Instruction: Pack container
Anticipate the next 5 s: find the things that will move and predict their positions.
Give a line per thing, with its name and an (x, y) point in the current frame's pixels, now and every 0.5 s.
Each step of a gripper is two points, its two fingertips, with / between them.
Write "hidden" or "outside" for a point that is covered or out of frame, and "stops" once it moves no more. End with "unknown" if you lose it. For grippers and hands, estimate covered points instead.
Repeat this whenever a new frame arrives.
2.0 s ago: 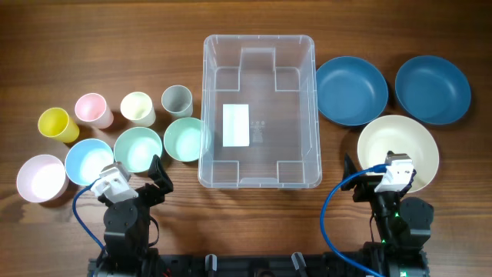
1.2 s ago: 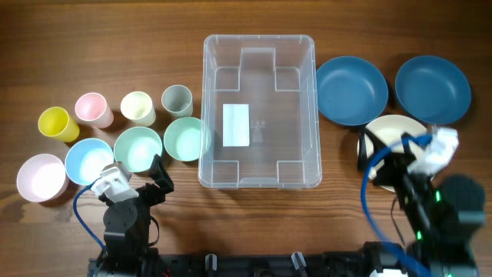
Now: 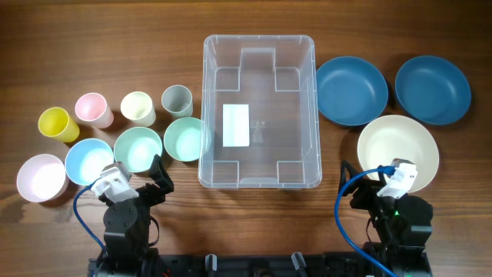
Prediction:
robot's right gripper: (345, 163)/(379, 167) (355, 160)/(390, 169) stops

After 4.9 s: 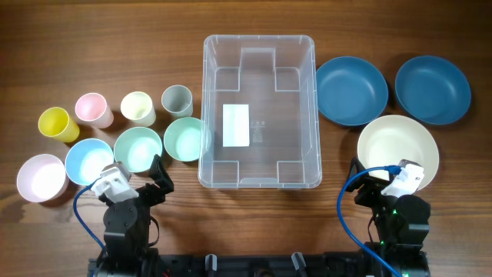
large cream bowl: (397, 154) (397, 154) (397, 154) (397, 154) (397, 154) (397, 154) (397, 154) (407, 144) (407, 99) (310, 87) (253, 88)
large dark blue bowl: (433, 90) (433, 90) (433, 90) (433, 90) (433, 90) (433, 90) (433, 90) (440, 82) (447, 74) stops
robot's right gripper: (355, 160)/(390, 169) (355, 160)/(390, 169) (355, 160)/(390, 169) (351, 153)/(385, 161) (358, 90)/(395, 100) (433, 125)/(451, 159) (426, 149)/(442, 180) (419, 180)/(419, 181) (426, 134)/(426, 134) (299, 79)/(299, 79) (278, 67)/(294, 67)

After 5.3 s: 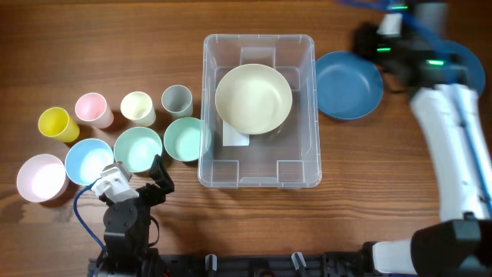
large dark blue bowl: (447, 74) (447, 73) (446, 72) (409, 68) (304, 53) (253, 99) stops
large dark blue bowl: (347, 85) (347, 85) (347, 85) (347, 85) (347, 85) (347, 85) (347, 85) (350, 84) (370, 65) (323, 74) (253, 98)
robot's right gripper: (355, 35)/(380, 44) (453, 74)/(471, 102) (443, 94)/(450, 109) (467, 89)/(468, 89) (316, 62)/(316, 62) (288, 69)/(312, 73) (381, 75)/(406, 94) (373, 100)/(378, 104) (399, 92)/(399, 92) (310, 71)/(311, 71) (299, 56)/(323, 60)

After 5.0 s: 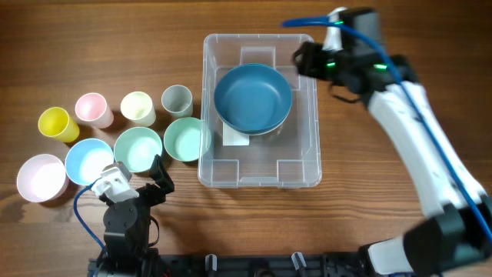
small pink bowl: (42, 178) (42, 178) (42, 178) (42, 178) (43, 176) (44, 172) (44, 169) (123, 143) (221, 113) (281, 138) (284, 151)
robot's left gripper: (122, 170)/(157, 157) (122, 168)/(156, 155) (148, 163)/(181, 160) (85, 168)/(118, 143) (28, 187)/(48, 144) (30, 219)/(31, 180) (47, 194)/(48, 186) (13, 181)/(13, 181) (193, 90)/(193, 90) (268, 135)/(268, 135) (269, 141)/(282, 145)
robot's right gripper: (299, 56)/(323, 60) (440, 61)/(468, 93) stops

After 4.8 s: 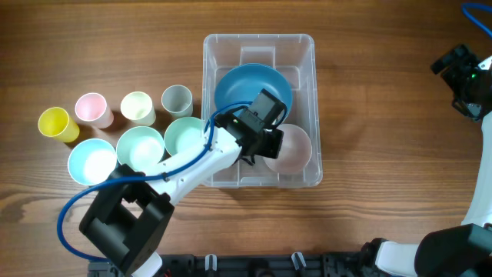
small light blue bowl: (93, 162) (93, 162) (93, 162) (95, 164) (88, 161) (101, 151) (169, 152) (237, 152) (278, 153) stops
robot's left gripper: (270, 143)/(277, 145) (233, 110)/(251, 112) (71, 158)/(86, 139) (86, 196)/(92, 179) (94, 197)/(94, 196) (103, 124)/(103, 124) (251, 131)/(251, 131) (247, 134)/(260, 136) (224, 114)/(228, 114) (262, 152)/(263, 152) (212, 140)/(224, 141)

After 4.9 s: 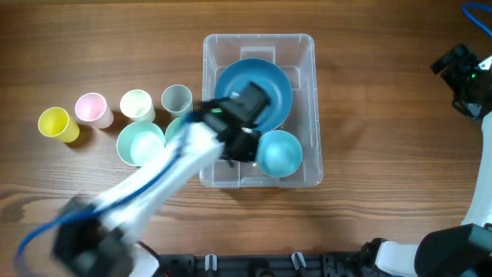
small mint green bowl: (141, 144) (141, 144) (142, 144) (167, 144) (226, 143) (285, 142) (282, 152) stops
small mint green bowl: (188, 138) (188, 138) (188, 138) (189, 138) (190, 137) (191, 137) (191, 137) (191, 137) (189, 139) (186, 111) (247, 123)
robot's left gripper: (241, 150)/(249, 152) (101, 143)/(119, 129) (123, 165)/(136, 152) (132, 171)/(132, 171) (156, 108)/(157, 108) (266, 139)/(266, 139) (208, 122)/(229, 120) (166, 147)/(182, 141) (172, 155)/(177, 153) (154, 135)/(155, 135) (230, 115)/(230, 115)

